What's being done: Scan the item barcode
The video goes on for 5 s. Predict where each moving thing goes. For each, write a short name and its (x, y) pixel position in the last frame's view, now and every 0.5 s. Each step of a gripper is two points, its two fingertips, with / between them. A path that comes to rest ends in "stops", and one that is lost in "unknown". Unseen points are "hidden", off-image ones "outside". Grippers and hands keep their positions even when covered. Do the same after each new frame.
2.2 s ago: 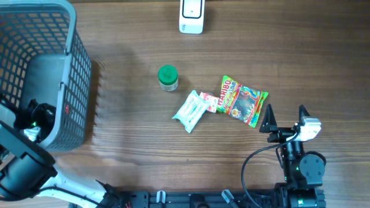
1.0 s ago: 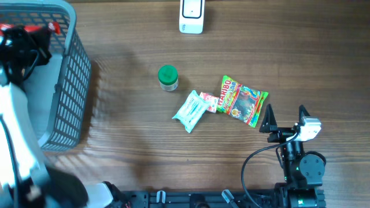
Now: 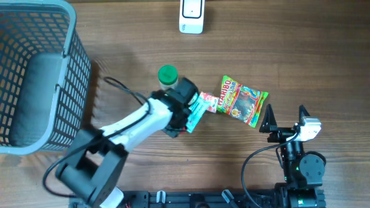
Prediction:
red Nescafe stick sachet: (175, 122) (195, 123) stops
teal wipes packet: (193, 111) (198, 91) (195, 94) stops
small pink packet: (209, 102) (213, 93) stops
robot's left gripper: (179, 124)/(179, 124) (205, 130)/(211, 121) (203, 141)/(220, 120) (191, 88)/(218, 75) (62, 8)/outside outside/(43, 22) outside/(22, 39) outside/(11, 54) outside outside outside
robot's right gripper: (269, 105)/(299, 106) (269, 105)/(299, 106) (269, 105)/(299, 106) (269, 105)/(299, 106) (269, 105)/(299, 106) (258, 109)/(283, 101) (239, 118)/(257, 105) (201, 86)/(222, 82) (181, 78)/(208, 68) (160, 72)/(183, 56) (155, 83)/(173, 65)

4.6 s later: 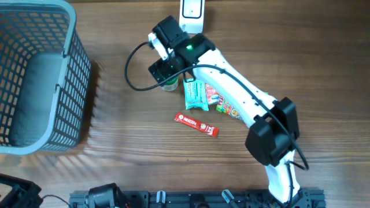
robot's left gripper: outside outside outside outside outside outside outside/(3, 141) outside outside outside (42, 157)/(39, 135)
robot's right gripper: (156, 75)/(177, 58) (156, 84)/(174, 67) (159, 86)/(173, 72) (161, 83)/(175, 74) (166, 70)/(185, 75) (166, 39)/(186, 42) outside outside outside/(276, 6) (362, 58)/outside (349, 65)/(366, 88)

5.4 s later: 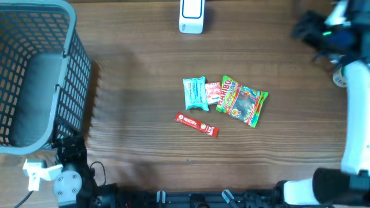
teal wipes packet: (195, 94) (195, 94) (195, 94) (196, 94) (199, 95) (187, 98) (177, 68) (194, 21) hidden hidden hidden
robot's left gripper: (61, 141)/(57, 120) (75, 139)/(74, 118) (78, 144)/(77, 122) (78, 147)/(78, 124) (81, 153)/(82, 129) stops
robot's right gripper: (295, 28)/(324, 44) (191, 98)/(219, 92) (181, 99)/(205, 91) (183, 97)/(197, 93) (195, 95)/(204, 94) (169, 102)/(170, 102) (172, 86)/(173, 87) outside outside (199, 4)/(200, 4) (320, 33)/(321, 33)

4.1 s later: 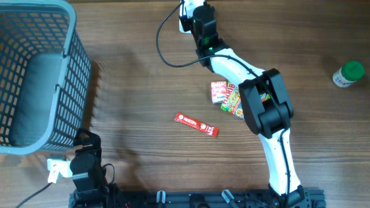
small pink packet: (219, 92) (219, 92) (219, 92) (219, 92) (219, 92) (219, 92) (219, 92) (221, 89) (223, 87) (225, 87) (206, 82)
robot's right gripper: outside (211, 2)/(212, 1) (325, 42)/(326, 42) (298, 39)/(328, 44) (203, 93)/(221, 89) (192, 83)/(214, 84) (208, 78)/(219, 88) (216, 80)/(223, 90) (216, 65)/(229, 84) (221, 78)/(226, 87) (214, 73)/(216, 75)

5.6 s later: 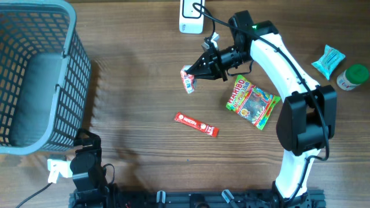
small jar with green lid: (352, 77) (352, 77) (352, 77) (352, 77) (352, 77) (354, 79) (359, 83) (365, 88) stops
teal wipes packet: (328, 62) (328, 62) (328, 62) (328, 62) (328, 62) (332, 64) (341, 71) (350, 77) stops
small pink packet: (188, 79) (182, 43) hidden hidden hidden (322, 45) (332, 53) (342, 61) stops
green Haribo candy bag: (253, 102) (253, 102) (253, 102) (253, 102) (253, 102) (253, 102) (253, 102) (253, 102) (253, 102) (245, 101) (227, 98)
robot's right gripper: (188, 74)/(189, 75) (182, 35)/(183, 35) outside (188, 11)/(190, 11) (259, 8)/(260, 7) (321, 57)/(322, 57) (330, 68)/(353, 65) (246, 52)/(274, 53) (228, 109)/(251, 98) (237, 110)/(261, 98) (243, 110)/(244, 109)

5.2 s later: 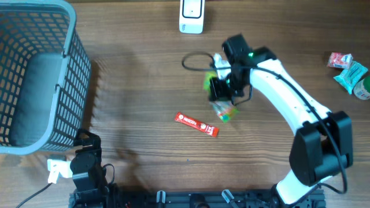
green Haribo candy bag: (220, 96) (225, 86) (229, 76) (208, 83) (201, 98) (199, 99) (200, 97) (197, 97) (164, 86) (163, 38) (174, 6)
robot's right gripper: (209, 98)/(209, 98) (193, 89)/(193, 89) (224, 79)/(225, 79) (225, 78)/(225, 78) (199, 94)/(200, 93) (190, 104)/(213, 90) (194, 105)/(215, 88) (206, 102)/(206, 102) (162, 97)/(162, 97) (168, 40)/(168, 40) outside

